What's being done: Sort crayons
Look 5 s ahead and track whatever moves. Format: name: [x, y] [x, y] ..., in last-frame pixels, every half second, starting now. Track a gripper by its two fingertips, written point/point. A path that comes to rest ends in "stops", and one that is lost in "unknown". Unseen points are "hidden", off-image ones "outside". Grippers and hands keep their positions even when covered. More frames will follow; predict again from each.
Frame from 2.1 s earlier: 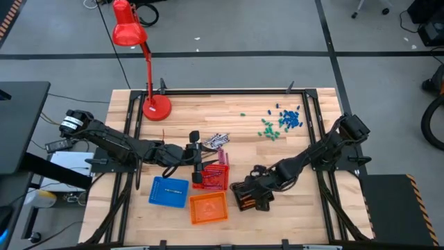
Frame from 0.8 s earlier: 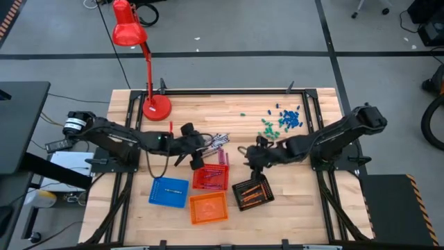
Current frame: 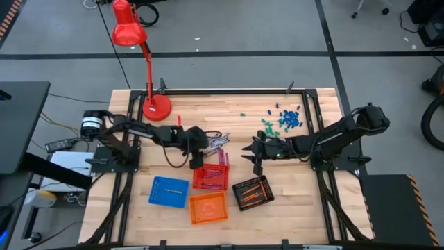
brown crayon: [209, 153] [209, 153] [210, 152] [210, 151] [211, 151] [210, 147] [206, 174] [207, 191] [207, 206] stops
pale blue crayon: [212, 139] [211, 138] [207, 134] [203, 130] [193, 123] [182, 117] [178, 113] stops
pale blue crayon: [215, 140] [214, 140] [211, 135] [208, 131] [201, 127] [194, 126] stops
pale blue crayon: [221, 143] [221, 144] [221, 140] [221, 136] [256, 128] stops
pale crayon with dark tip: [220, 138] [221, 138] [220, 134] [220, 131] [219, 124] [216, 115] [214, 109] [214, 106] [212, 104] stops
pale blue crayon: [218, 141] [218, 141] [218, 137] [217, 133] [216, 128] [214, 119] [212, 113] stops
pale blue crayon: [220, 142] [220, 142] [220, 138] [219, 135] [219, 130] [216, 122] [215, 116] stops
robot's left gripper: [206, 148]/[207, 154] [205, 148]/[206, 154] [204, 148]/[205, 154] [203, 150]/[204, 153] [203, 151]/[203, 152] [204, 147]/[204, 148] [201, 177]/[201, 179] [199, 200]/[199, 201] [201, 200]/[200, 205] [211, 174]/[211, 180] [207, 151]/[207, 157]
robot's right gripper: [241, 155]/[242, 150] [236, 144]/[237, 138] stops

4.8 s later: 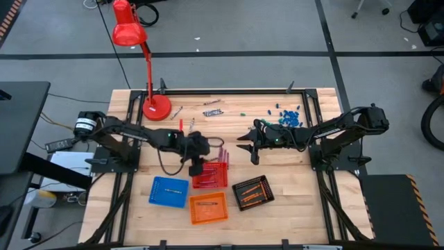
brown crayon: [207, 203] [207, 203] [208, 212] [209, 215] stops
brown crayon: [209, 160] [209, 160] [209, 160] [209, 160] [208, 160] [206, 159] [207, 173] [207, 191] [208, 208] [209, 215] [209, 215]
robot's left gripper: [207, 155]/[207, 161] [205, 160]/[205, 166] [205, 157]/[205, 164] [206, 158]/[207, 164] [206, 160]/[206, 162] [202, 160]/[203, 160] [205, 163]/[205, 165] [206, 192]/[206, 194] [204, 205]/[204, 208] [203, 174]/[203, 180] [189, 132]/[192, 137]

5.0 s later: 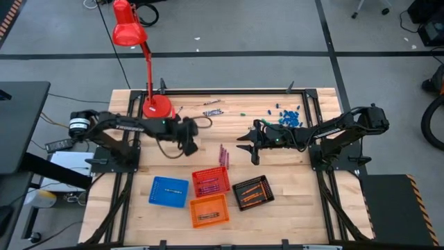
pale blue crayon: [176, 112] [176, 112] [176, 112] [176, 112] hidden hidden [176, 175] [174, 188] [172, 201] stops
robot's left gripper: [189, 132]/[192, 137] [174, 109]/[178, 113] [177, 106]/[180, 109] [178, 111]/[180, 113] [178, 115]/[179, 115] [184, 133]/[184, 134] [180, 174]/[179, 174] [174, 184]/[174, 187] [184, 164]/[185, 168] [193, 130]/[196, 134] [189, 122]/[194, 127]

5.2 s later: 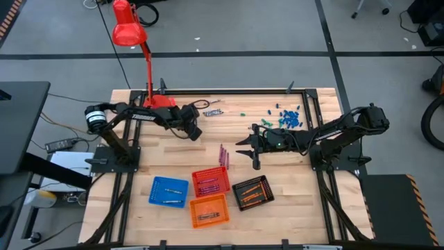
robot's left gripper: [188, 122]/[194, 127] [191, 130]/[192, 131] [191, 143]/[192, 144] [179, 176]/[179, 177] [172, 188]/[172, 189] [171, 184]/[171, 188] [191, 178]/[190, 183] [206, 140]/[207, 145] [205, 135]/[206, 141] stops
robot's right gripper: [236, 151]/[236, 145] [236, 151]/[236, 145] [236, 152]/[236, 146] [236, 153]/[236, 147] [236, 153]/[236, 147] [236, 153]/[236, 147] [236, 152]/[236, 146] [244, 138]/[246, 133] [252, 126]/[253, 121] [254, 131]/[255, 126] [253, 131]/[254, 130]

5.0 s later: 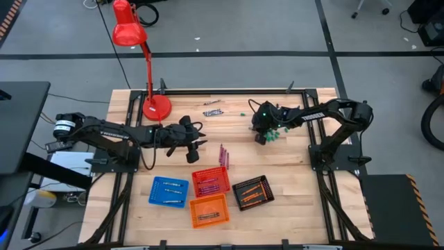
pale blue crayon: [257, 128] [244, 129] [230, 134] [226, 139] [226, 140] [226, 140] [225, 141] [217, 147] [192, 172] [176, 192] [175, 197]
robot's left gripper: [206, 135]/[207, 141] [206, 140]/[208, 145] [209, 138]/[211, 146] [221, 138]/[222, 146] [227, 137]/[228, 146] [231, 136]/[232, 144] [231, 140]/[231, 141] [224, 141]/[225, 143] [191, 184]/[191, 186] [174, 189]/[173, 191] [166, 190]/[166, 194]
robot's right gripper: [253, 131]/[253, 131] [242, 130]/[242, 129] [225, 136]/[225, 135] [225, 140]/[225, 139] [225, 139]/[225, 138] [225, 139]/[225, 138] [225, 141]/[224, 139] [228, 143]/[227, 137] [232, 160]/[231, 154] stops

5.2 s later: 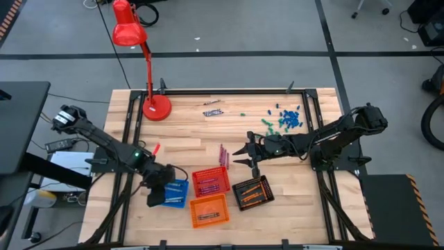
robot's left gripper: [164, 193]/[164, 199] [197, 180]/[195, 186] [206, 130]/[208, 136] [201, 112]/[204, 117] [208, 103]/[210, 108] [207, 101]/[208, 105] [206, 104]/[208, 109] [205, 108]/[207, 113] [200, 117]/[201, 123] stops
robot's right gripper: [233, 161]/[233, 155] [233, 156]/[233, 150] [234, 152]/[235, 146] [235, 150]/[236, 145] [235, 151]/[235, 145] [235, 151]/[236, 146] [237, 148]/[238, 143] [222, 126]/[223, 121] [217, 120]/[219, 114] [213, 116]/[216, 110] [219, 117]/[222, 110]

